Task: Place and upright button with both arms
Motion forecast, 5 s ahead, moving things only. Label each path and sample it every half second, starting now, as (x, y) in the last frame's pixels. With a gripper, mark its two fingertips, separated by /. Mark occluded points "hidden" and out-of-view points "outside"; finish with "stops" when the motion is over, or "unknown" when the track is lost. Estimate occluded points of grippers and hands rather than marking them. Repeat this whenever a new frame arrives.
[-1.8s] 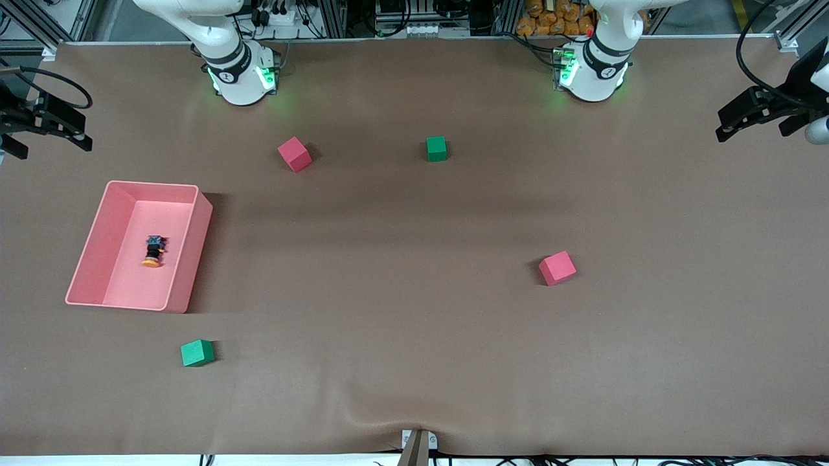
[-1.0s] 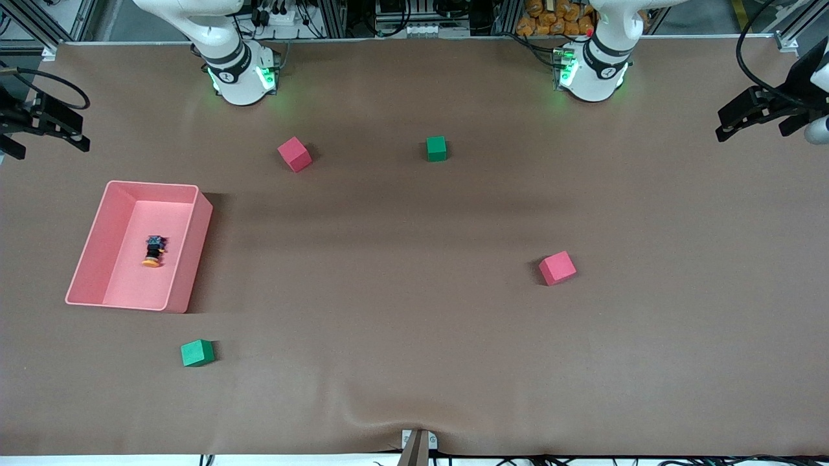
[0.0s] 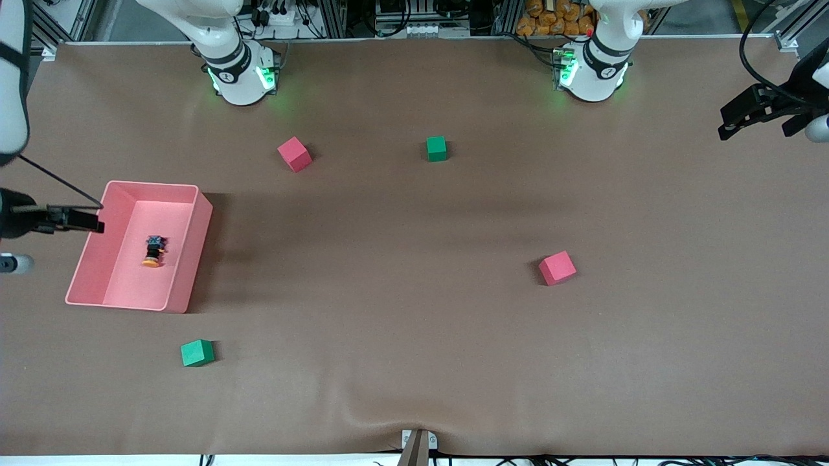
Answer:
black push button with orange cap: (154, 251) (154, 251) (154, 251) (154, 251) (154, 251) (154, 251) (152, 253) (140, 257) (142, 262) (223, 264) (321, 257)
robot's right gripper: (54, 228)/(100, 227) (83, 248)/(121, 250) (101, 248)/(136, 250) (119, 247)/(152, 248) (131, 246)/(162, 247) (140, 247)/(167, 248) (148, 249)/(161, 249) (134, 254)/(148, 254) (128, 257)/(144, 257) (226, 257)/(243, 259) (349, 257)/(365, 258)

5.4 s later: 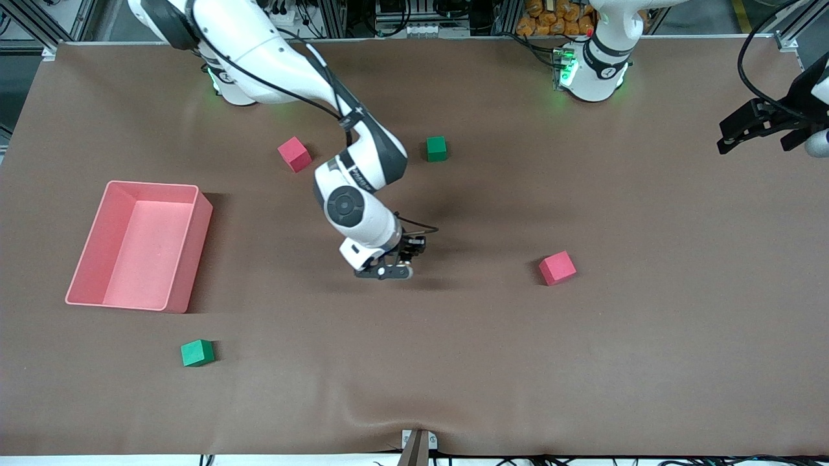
robot's left gripper: (722, 150)/(781, 146) (675, 170)/(730, 171) (623, 204)/(672, 209) (554, 226)/(597, 229) (479, 239)/(518, 239) (432, 244)/(469, 247) (405, 231)/(440, 233) (405, 233)/(439, 235) (403, 235)/(434, 236) stops
robot's right gripper: (400, 251)/(415, 251) (414, 245)/(429, 244) (411, 250)/(444, 248) (362, 291)/(399, 294) (237, 293)/(275, 307) (133, 270)/(173, 281) (71, 218)/(114, 227) (48, 150)/(95, 159) (50, 150)/(102, 159) (41, 152)/(93, 162) (41, 155)/(93, 165)

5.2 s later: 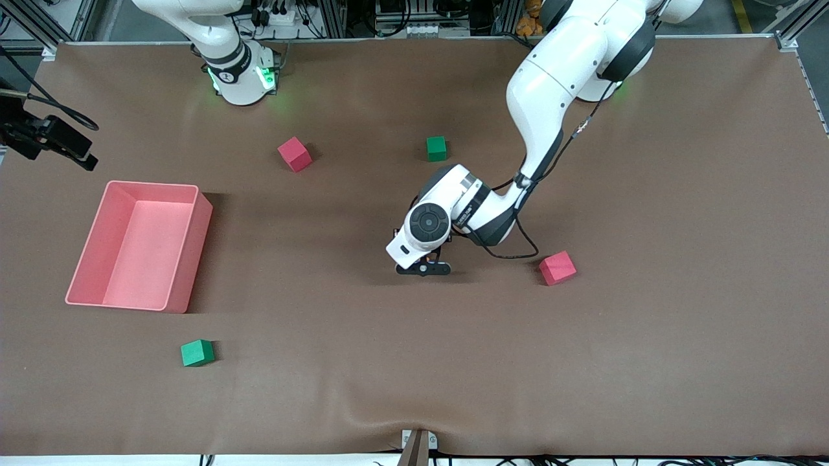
robot's left gripper: (409, 239)/(430, 239) (412, 239)/(427, 239) (408, 240)/(423, 239) (397, 244)/(412, 240) (386, 253)/(401, 247) (389, 253)/(402, 245) (384, 253)/(398, 247) (382, 259)/(397, 254) (382, 267)/(397, 264) (386, 272)/(401, 269) (391, 275)/(405, 272)

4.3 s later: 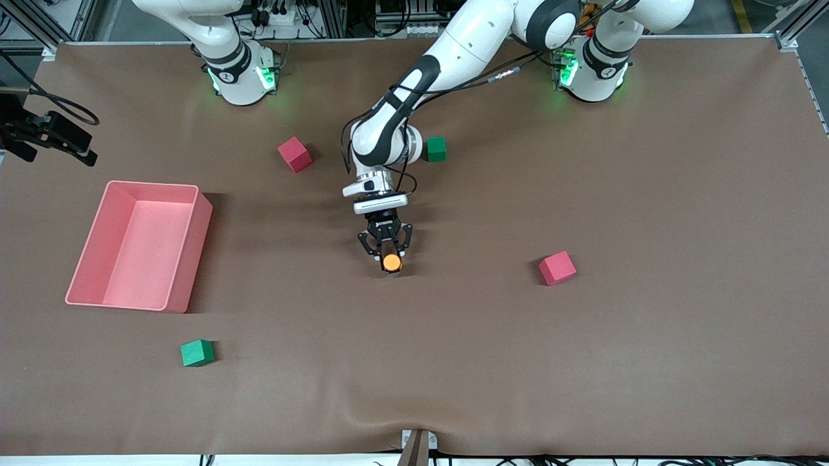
robot's left gripper: (385, 271)/(400, 268) (390, 275)/(404, 272) (392, 275)/(406, 273) (376, 264)/(407, 259) (368, 226)/(399, 213) (350, 186)/(384, 172) (390, 194)/(430, 176) (450, 213)/(497, 196) (533, 218)/(585, 206) (595, 207)/(649, 199) (642, 184)/(695, 179)

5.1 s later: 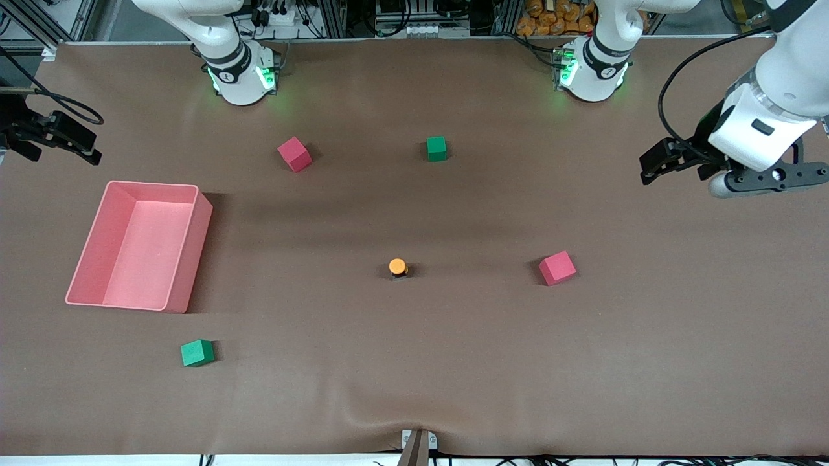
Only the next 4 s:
robot's left gripper: (645, 181)/(698, 176) (658, 158)/(707, 153) (672, 147)/(722, 141) (682, 151)/(735, 145) (689, 155)/(744, 149) (681, 160)/(735, 154) (689, 161)/(744, 155) stops

